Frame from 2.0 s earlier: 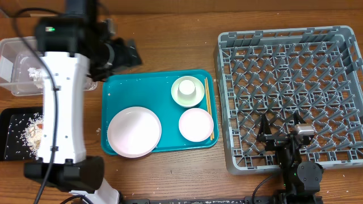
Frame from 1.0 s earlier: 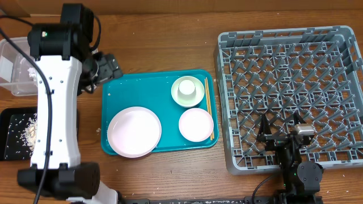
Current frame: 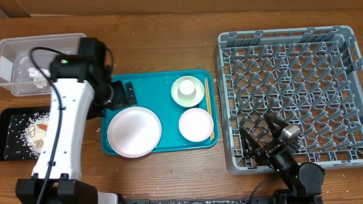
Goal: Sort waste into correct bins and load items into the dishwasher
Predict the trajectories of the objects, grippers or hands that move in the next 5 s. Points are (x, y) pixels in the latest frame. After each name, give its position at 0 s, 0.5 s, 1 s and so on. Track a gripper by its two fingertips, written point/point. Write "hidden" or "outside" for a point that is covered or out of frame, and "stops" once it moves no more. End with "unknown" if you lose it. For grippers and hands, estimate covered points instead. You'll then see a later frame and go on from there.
large pink plate: (134, 132) (134, 132) (134, 132) (134, 129) (133, 120) stops
robot's left gripper: (107, 114)/(136, 104) (137, 124)/(137, 124) (139, 116)/(139, 116) (137, 108)/(137, 108) (124, 101)/(124, 101) (107, 81)/(114, 78) (51, 96)/(77, 74) stops
robot's right gripper: (240, 130)/(262, 115) (234, 138)/(250, 122) (234, 138)/(249, 122) (234, 138)/(249, 122) (235, 138)/(249, 122) (238, 142)/(247, 123) (250, 146)/(260, 120) (227, 103)/(240, 91) (182, 94)/(207, 85) (172, 82)/(196, 76) (172, 80)/(198, 76)

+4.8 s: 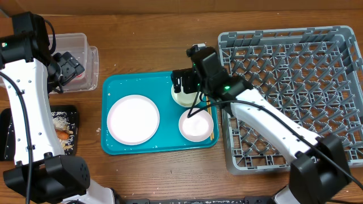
white cup: (187, 89) hidden hidden hidden hidden hidden (245, 64) (331, 69) (327, 87) (317, 93) (317, 93)
robot's right gripper: (172, 77)/(198, 73) (174, 80)/(199, 76) (169, 87)/(193, 82) (172, 88)/(196, 84) (177, 90)/(194, 87) (179, 86)/(195, 84) (252, 34)/(272, 38) (349, 61)/outside (336, 67)/(356, 84) (296, 56)/(315, 71) (190, 82)/(209, 79)

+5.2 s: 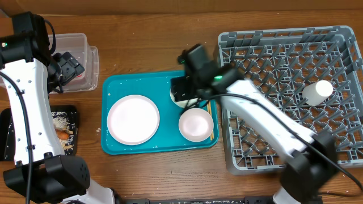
pale green bowl: (187, 92) (187, 92) (187, 92) (187, 92) (192, 80) (225, 36) (262, 38) (259, 43) (259, 48) (265, 48) (262, 51)
robot's right gripper: (171, 92)/(189, 89) (164, 103)/(179, 98) (170, 101)/(178, 98) (173, 101)/(177, 100) (172, 95)/(172, 95) (233, 33)/(233, 33) (255, 34)/(255, 34) (248, 41)/(248, 42) (259, 41)/(259, 41) (264, 39)/(264, 39) (262, 43)/(262, 43)

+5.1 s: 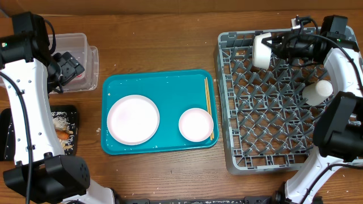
pale green bowl: (262, 51) (266, 57) (273, 69) stops
small pink bowl: (196, 125) (196, 125) (196, 125) (196, 125) (196, 125) (196, 125) (196, 125) (196, 124) (195, 115) (224, 91) (272, 89)
robot's right gripper: (262, 43)/(262, 43) (267, 42)/(267, 43) (294, 45)/(297, 55) (315, 31)/(325, 44) (228, 71)/(245, 75) (176, 114)/(198, 114) (175, 125)/(188, 124) (181, 127)/(186, 127) (170, 115)/(170, 115) (216, 82)/(216, 82) (268, 82)/(268, 82)

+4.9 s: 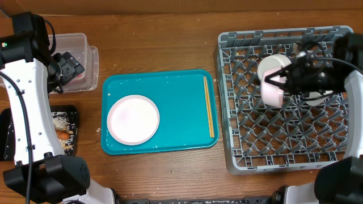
small pink bowl: (273, 87) (265, 99) (265, 102) (267, 103) (273, 100) (278, 97) (280, 97) (281, 97) (280, 97) (276, 91) (264, 89)
robot's right gripper: (266, 81)/(266, 81) (261, 94)/(261, 94) (261, 97)/(261, 97) (262, 97)/(262, 97) (272, 91)/(273, 92) (287, 89)/(290, 91) (269, 90)/(282, 95) (259, 87)/(272, 91) (261, 88)/(265, 90) (266, 87)/(266, 87) (256, 79)/(256, 79)

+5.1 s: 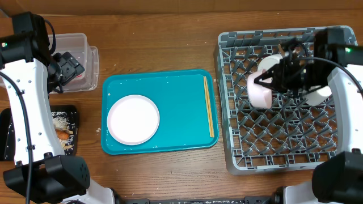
small pink bowl: (260, 90) (269, 103) (277, 107) (283, 118) (284, 126) stops
robot's right gripper: (256, 83)/(256, 83) (272, 93)/(272, 94) (285, 96)/(285, 97) (321, 88)/(327, 99) (313, 86)/(333, 105) (235, 91)/(262, 92) (183, 97)/(212, 96) (180, 98)/(206, 96) (184, 95)/(208, 94) (184, 97)/(208, 96) (184, 99)/(206, 98)

